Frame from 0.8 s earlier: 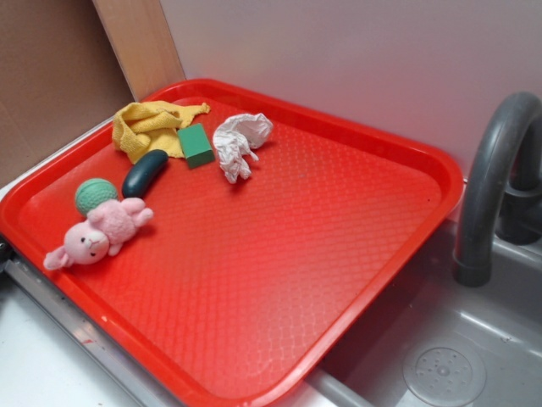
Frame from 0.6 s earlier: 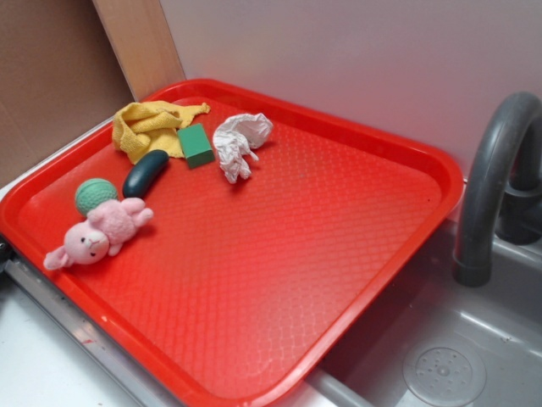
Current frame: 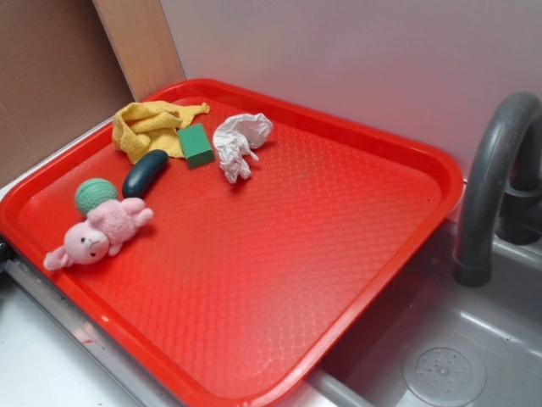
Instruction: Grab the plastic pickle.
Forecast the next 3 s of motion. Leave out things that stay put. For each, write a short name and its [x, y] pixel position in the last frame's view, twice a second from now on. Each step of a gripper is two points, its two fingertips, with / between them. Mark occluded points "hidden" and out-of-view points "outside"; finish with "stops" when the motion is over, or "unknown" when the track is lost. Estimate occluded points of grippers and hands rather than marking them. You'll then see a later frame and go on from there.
dark green plastic pickle: [145, 174] [146, 174] [147, 174] [146, 174] [142, 174] [120, 153] [70, 65]
robot's right gripper: outside outside/[34, 42] [73, 114]/[123, 108] [113, 163]/[161, 158] [118, 174]/[159, 171] [106, 161]/[139, 167] [54, 52]/[87, 55]

